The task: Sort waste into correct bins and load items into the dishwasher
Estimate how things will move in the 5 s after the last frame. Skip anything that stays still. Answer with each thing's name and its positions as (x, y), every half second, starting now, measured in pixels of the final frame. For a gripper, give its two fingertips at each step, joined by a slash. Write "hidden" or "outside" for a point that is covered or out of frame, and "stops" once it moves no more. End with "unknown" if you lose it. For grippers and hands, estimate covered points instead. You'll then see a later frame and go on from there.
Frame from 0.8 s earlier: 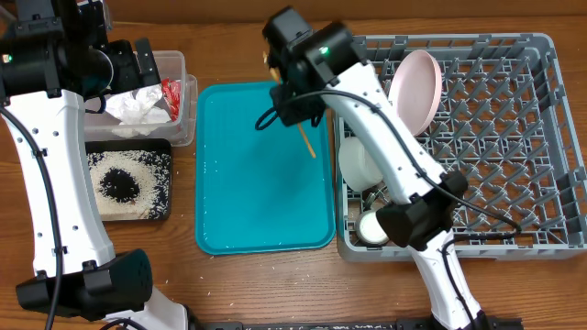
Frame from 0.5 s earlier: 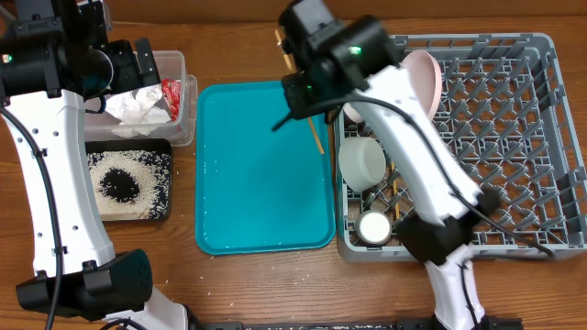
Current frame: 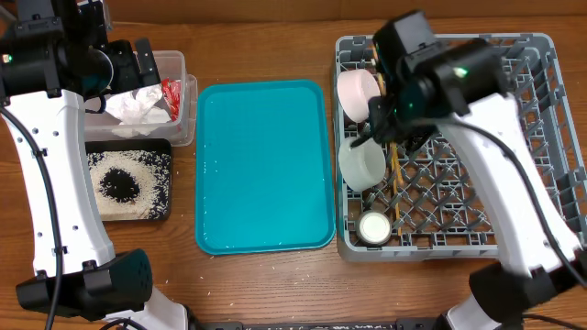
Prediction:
wooden chopstick: (387, 115) (415, 168) (403, 179) (396, 185) stops
robot's right gripper: (395, 134)/(395, 134) (417, 172)/(418, 172) (395, 175)/(422, 171) (410, 132)/(473, 130) (457, 125)/(529, 130) (477, 130)/(539, 139) (434, 179)/(483, 178) (430, 184)/(477, 183) stops

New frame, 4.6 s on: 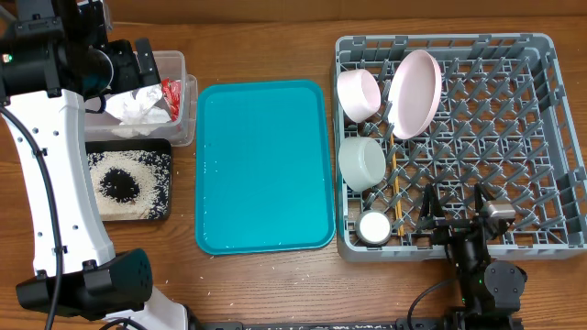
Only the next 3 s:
robot's left gripper: (102, 84)/(155, 68) (103, 69)/(158, 56) (131, 59)/(192, 63) (142, 172)/(196, 172) (154, 195)/(203, 194) stops

